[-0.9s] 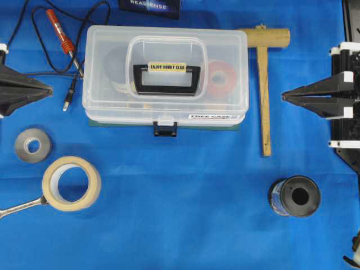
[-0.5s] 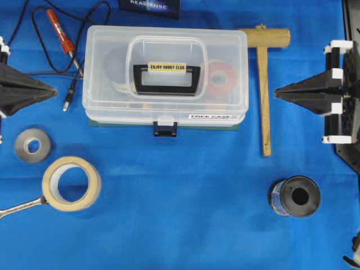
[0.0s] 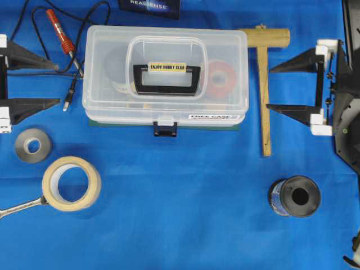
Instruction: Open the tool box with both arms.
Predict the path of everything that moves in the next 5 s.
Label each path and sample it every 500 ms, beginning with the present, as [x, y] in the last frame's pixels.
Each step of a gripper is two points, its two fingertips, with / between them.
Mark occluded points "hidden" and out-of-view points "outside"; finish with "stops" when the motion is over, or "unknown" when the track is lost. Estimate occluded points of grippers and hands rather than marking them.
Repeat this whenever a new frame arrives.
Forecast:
clear plastic tool box lid: [166, 71] [166, 71] [166, 71] [166, 70] [166, 68] [167, 59] [167, 48] [169, 22] [170, 10] stops
robot's left gripper: [55, 66]/[57, 104] [53, 53]/[64, 91] [70, 47]/[83, 82] [78, 49]/[90, 84] [77, 45]/[89, 81] [70, 25]/[86, 61] [69, 14]/[87, 49] outside/[85, 19] outside outside outside
robot's right gripper: [268, 110]/[272, 69] [260, 94]/[270, 58] [249, 91]/[260, 57] [246, 90]/[256, 56] [245, 87]/[256, 52] [249, 69]/[263, 34] [251, 60]/[266, 25] [255, 34]/[274, 0] [253, 8]/outside outside [283, 4]/outside

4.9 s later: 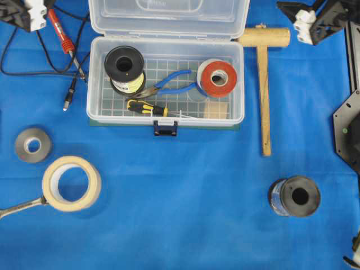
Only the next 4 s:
robot's left gripper: outside outside [59, 32]/[71, 71] [64, 68]/[67, 110] [42, 75]/[44, 118] stops
robot's right gripper: [279, 2]/outside [284, 11]/outside [260, 86]/[270, 48] [260, 121]/[263, 81] [285, 126]/[287, 87] [285, 128]/[288, 90] stops

